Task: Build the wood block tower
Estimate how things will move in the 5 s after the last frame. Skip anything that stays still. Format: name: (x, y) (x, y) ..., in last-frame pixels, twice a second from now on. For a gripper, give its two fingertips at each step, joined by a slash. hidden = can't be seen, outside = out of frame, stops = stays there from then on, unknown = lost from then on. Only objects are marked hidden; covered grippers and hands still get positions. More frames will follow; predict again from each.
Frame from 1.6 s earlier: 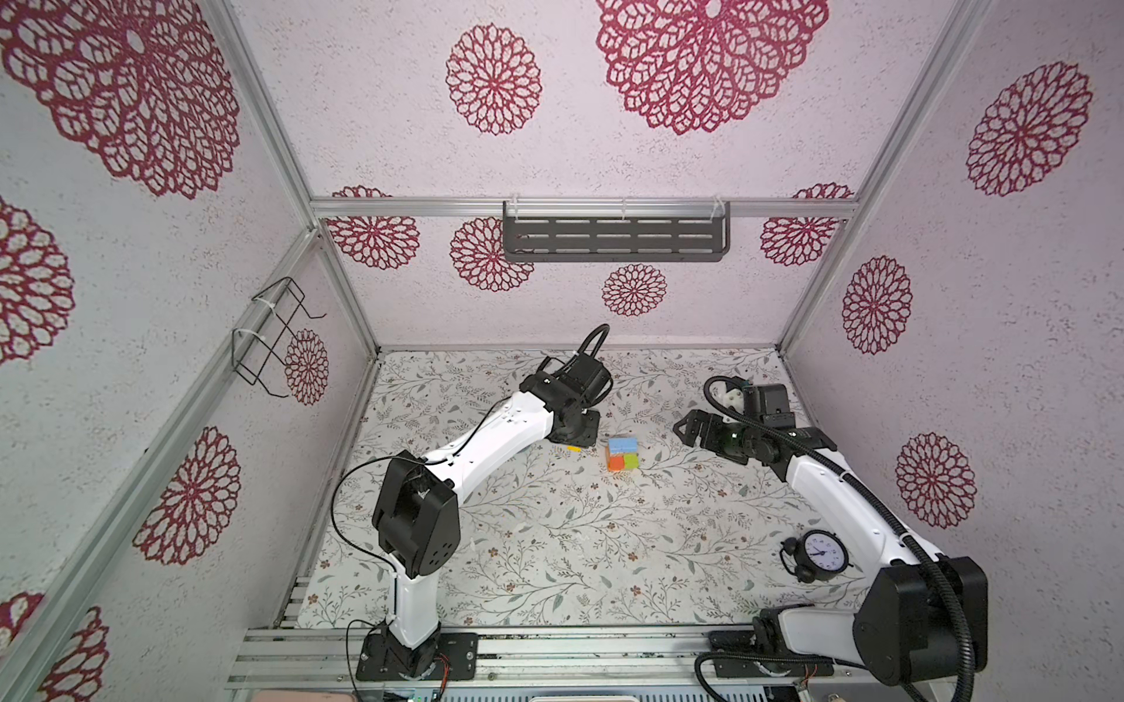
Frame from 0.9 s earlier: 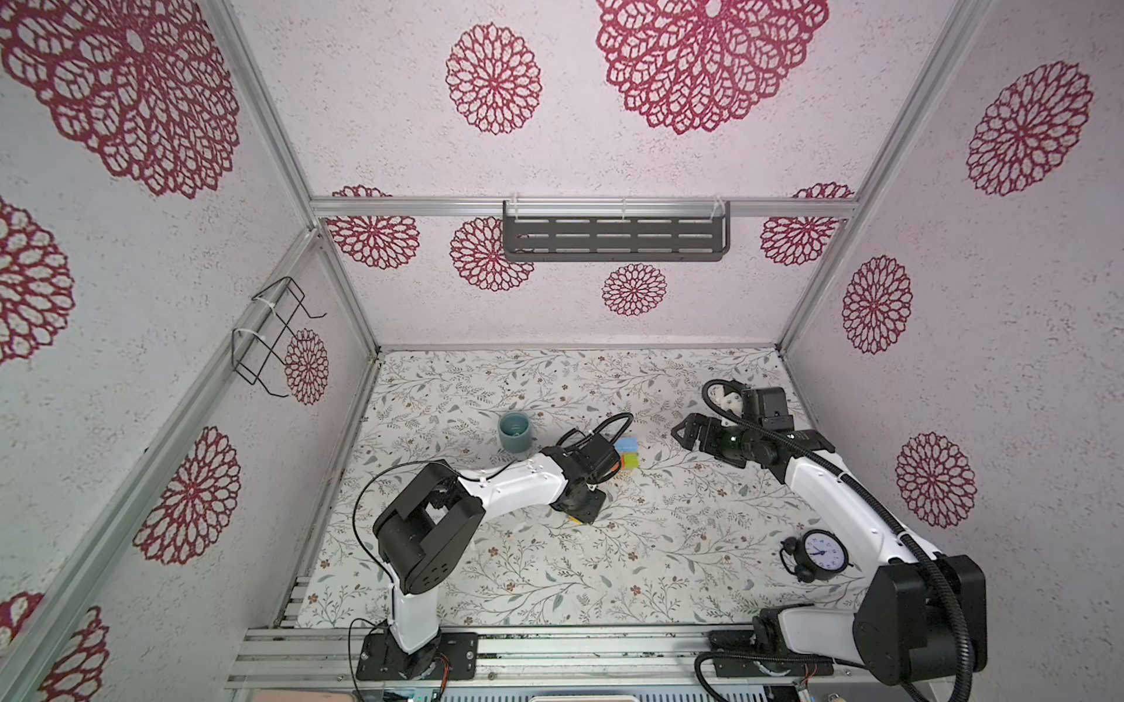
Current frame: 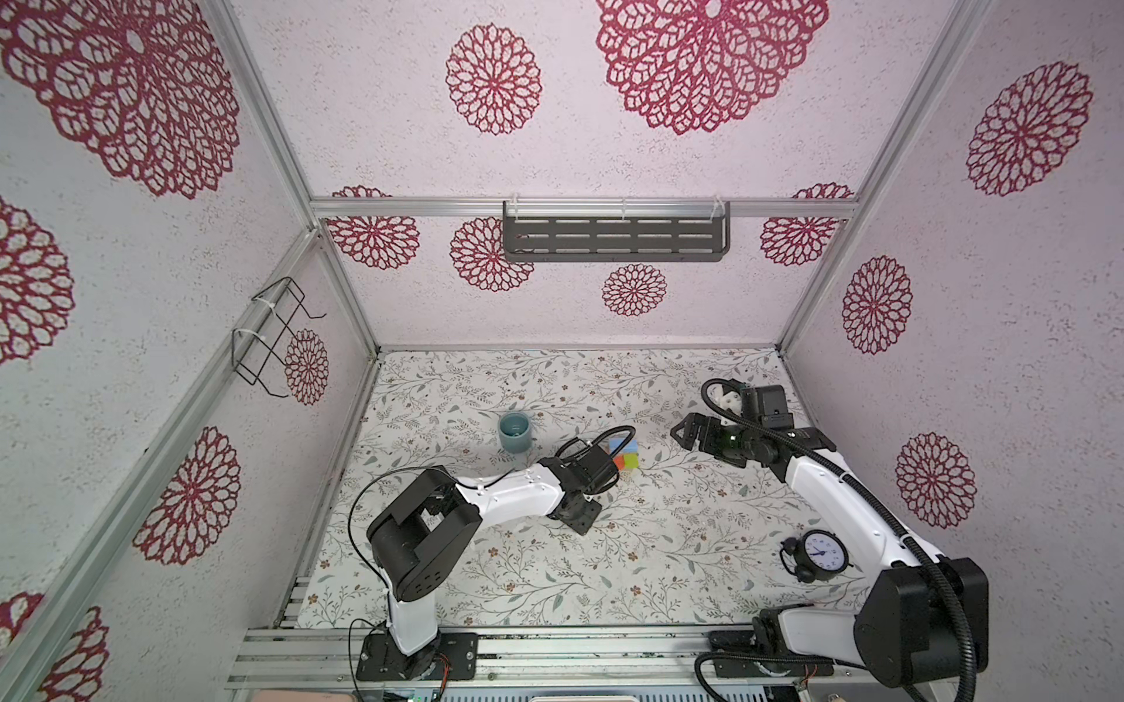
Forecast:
yellow wood block: hidden hidden (583, 507) (583, 507) (583, 507) (583, 507) (583, 507) (583, 507) (582, 507) (576, 495) (589, 471)
robot's left gripper: (567, 508)/(586, 522) (545, 503)/(565, 515) (498, 484)/(544, 490) (467, 488)/(516, 483) stops
robot's right gripper: (673, 432)/(708, 446) (664, 432)/(702, 440) (637, 457)/(666, 453) (600, 501)/(620, 483) (583, 502)/(596, 480) (582, 507)/(593, 485) (579, 515)/(591, 490) (582, 516)/(590, 497) (581, 512)/(587, 499) (577, 503)/(582, 491) (591, 476)/(596, 464)

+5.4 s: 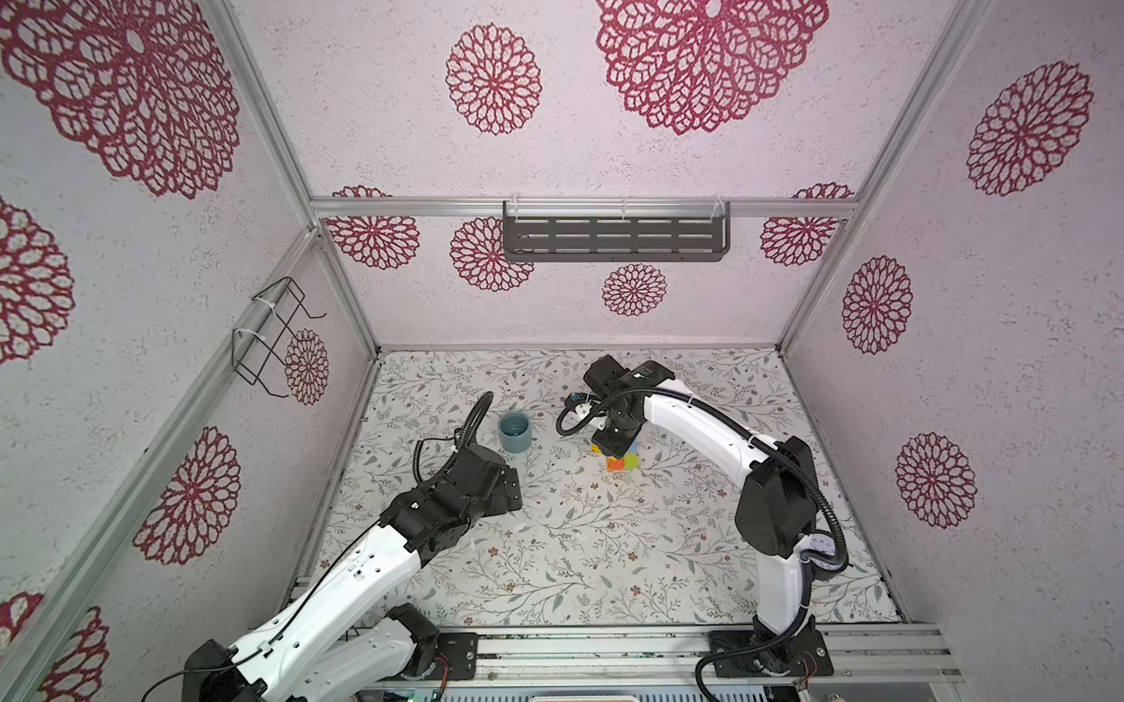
robot's right gripper: (606, 453)/(613, 443) (616, 441)/(623, 431) (620, 436)/(627, 426) stops

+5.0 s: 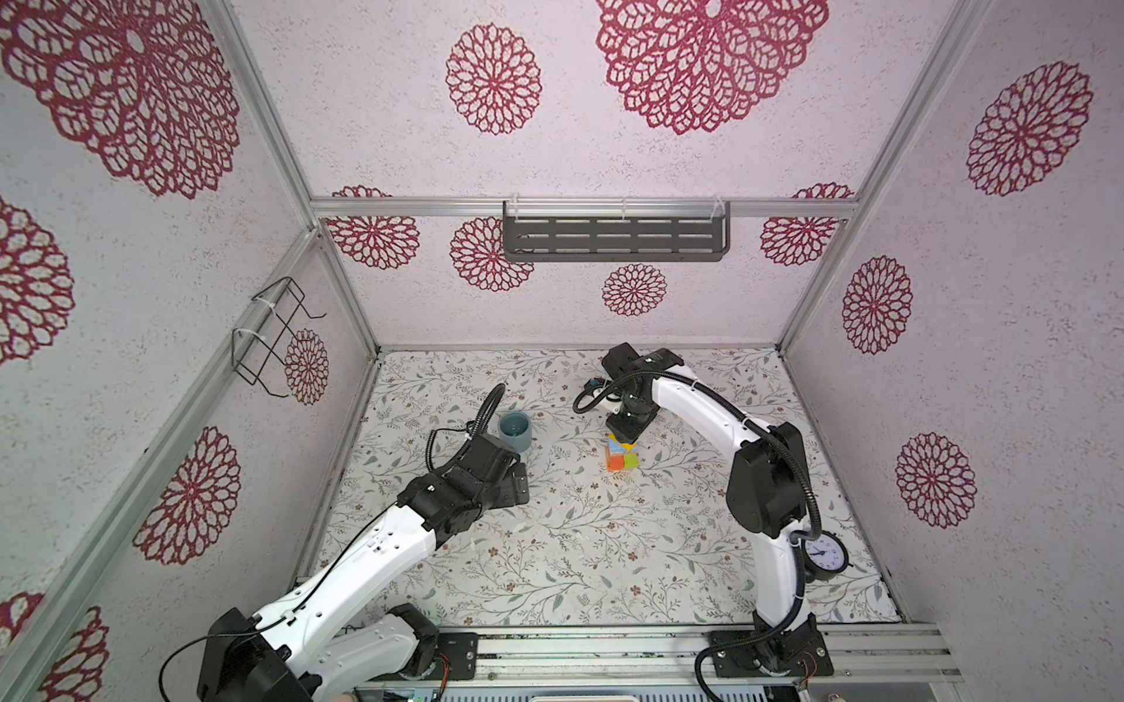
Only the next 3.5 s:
robot's left gripper: (474, 484)/(522, 478) (470, 473)/(519, 467) (413, 440)/(468, 424) (379, 466)/(431, 447) (361, 474)/(405, 453) (365, 455)/(408, 435) (380, 444)/(422, 430) (383, 440)/(426, 427)
robot's right gripper: (621, 440)/(632, 427) (619, 433)/(634, 417) (635, 414)/(669, 393) (713, 444)/(765, 446) (748, 452)/(798, 468) (746, 453)/(794, 469) (734, 446)/(781, 456) (735, 440)/(780, 449)

